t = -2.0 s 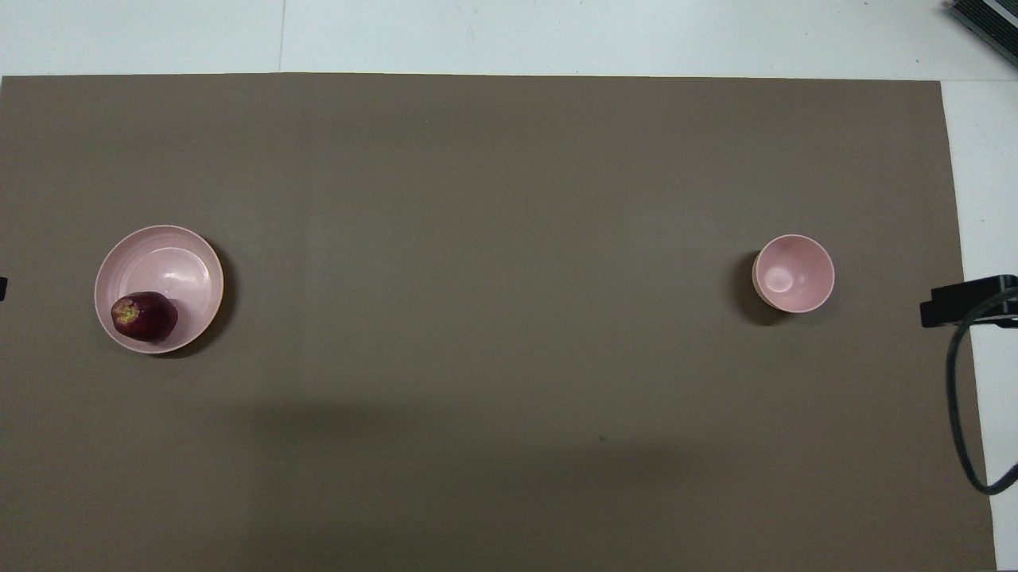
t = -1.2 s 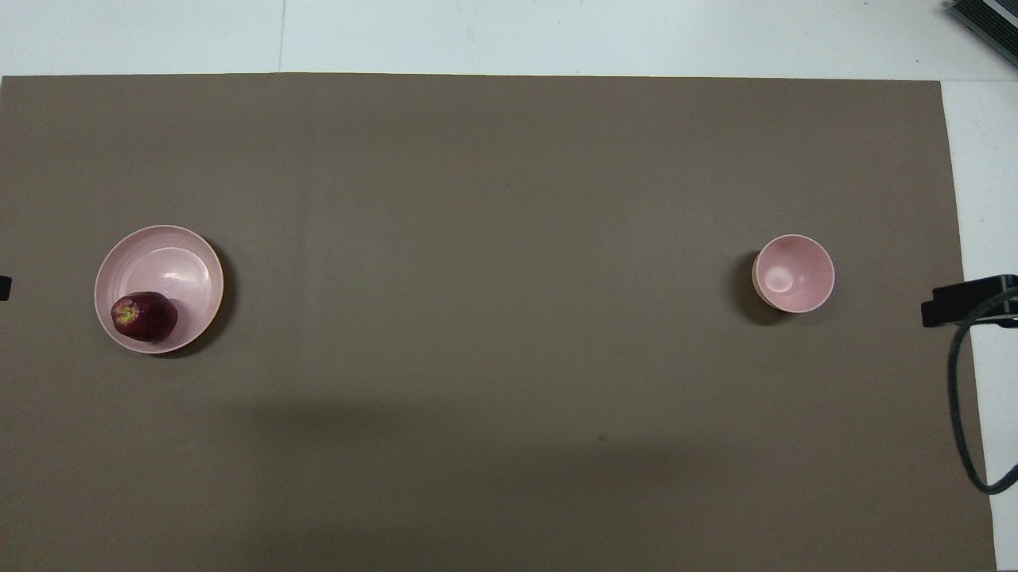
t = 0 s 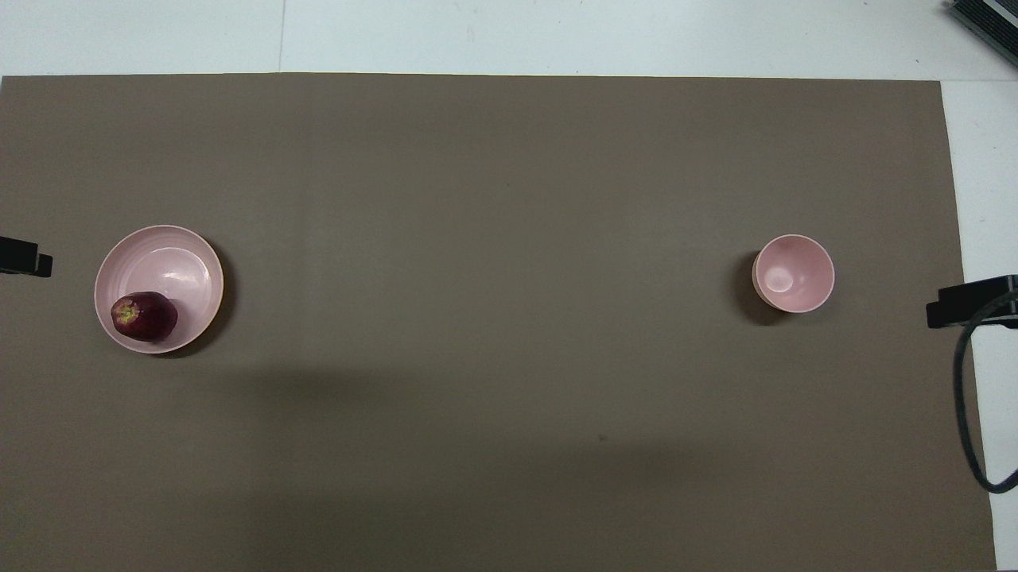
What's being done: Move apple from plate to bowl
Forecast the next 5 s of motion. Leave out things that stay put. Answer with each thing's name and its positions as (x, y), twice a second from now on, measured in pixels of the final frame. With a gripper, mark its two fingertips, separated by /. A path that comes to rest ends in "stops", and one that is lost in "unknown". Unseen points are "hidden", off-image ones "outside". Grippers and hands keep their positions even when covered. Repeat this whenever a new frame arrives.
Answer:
dark red apple: (143, 316) (143, 316) (143, 316) (143, 316) (143, 316) (153, 316) (198, 315) (282, 307) (425, 287) (512, 284) (551, 293)
robot's left gripper: (64, 264)/outside (101, 281)/(31, 277) (150, 299)/(89, 294) (167, 299)/(109, 294) (166, 304)/(123, 301) (164, 292)/(121, 288) (243, 297)/(207, 301) (381, 272)/(348, 287) (494, 256)/(464, 278) (554, 269)/(525, 292) (562, 264)/(534, 288)
robot's right gripper: outside/(938, 315) outside/(938, 316) outside/(938, 316) outside/(938, 316) outside/(938, 316) outside/(938, 316) outside/(941, 317) (983, 330)/(890, 328) (811, 318)/(737, 293) (734, 298)/(682, 245) (691, 280)/(649, 216)

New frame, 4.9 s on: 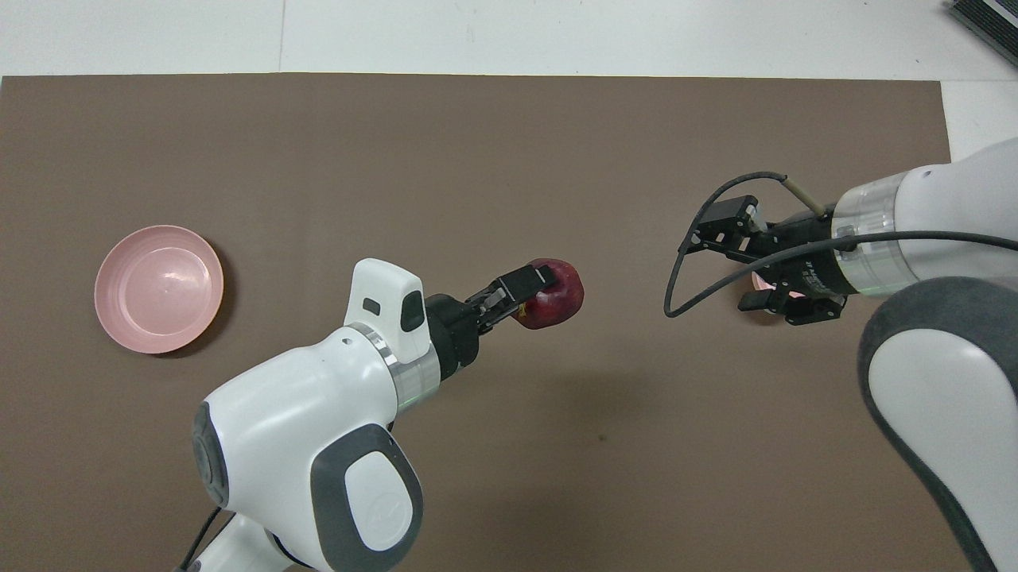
dark red apple: (547, 294) (565, 288) (568, 288) (571, 289) (570, 288) (576, 286) (583, 285) (595, 283) (680, 286) (760, 282) (809, 268)
robot's left gripper: (562, 265)/(534, 289) (566, 266)/(538, 290) (566, 263)/(539, 287) (564, 261)/(537, 285) (562, 260)/(535, 284) (567, 261)/(538, 287) (563, 256)/(525, 291) (554, 250)/(519, 287) (502, 221)/(473, 264) (434, 208)/(401, 249) (358, 243)/(304, 264)
robot's right gripper: (697, 287)/(654, 224) (663, 271)/(618, 207) (611, 290)/(561, 232) (590, 302)/(538, 246) (584, 300)/(541, 254) (590, 304)/(548, 257) (595, 302)/(554, 254) (647, 295)/(606, 250) (733, 285)/(684, 258) (818, 266)/(766, 258) (843, 255)/(794, 252)

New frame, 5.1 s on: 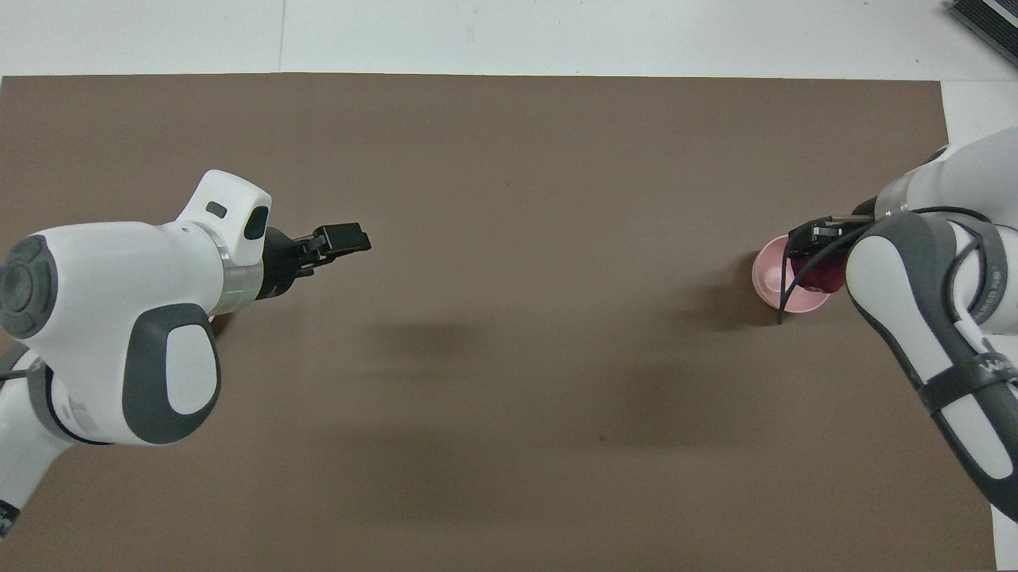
dark red apple: (818, 264) (808, 262) (800, 264) (792, 269) stops
robot's left gripper: (339, 251)/(281, 266) (217, 243)/(145, 241) (143, 261)/(53, 252) (114, 273)/(23, 267) (112, 286)/(20, 280) (107, 298)/(14, 292) stops
robot's right gripper: (841, 257)/(793, 253) (831, 251)/(784, 246) (818, 257)/(772, 251) (814, 259)/(768, 253) (810, 261)/(766, 256) (819, 262)/(767, 255) (836, 249)/(778, 241) (893, 243)/(824, 235) (964, 287)/(881, 279) (1014, 320)/(922, 313) outside/(927, 312)

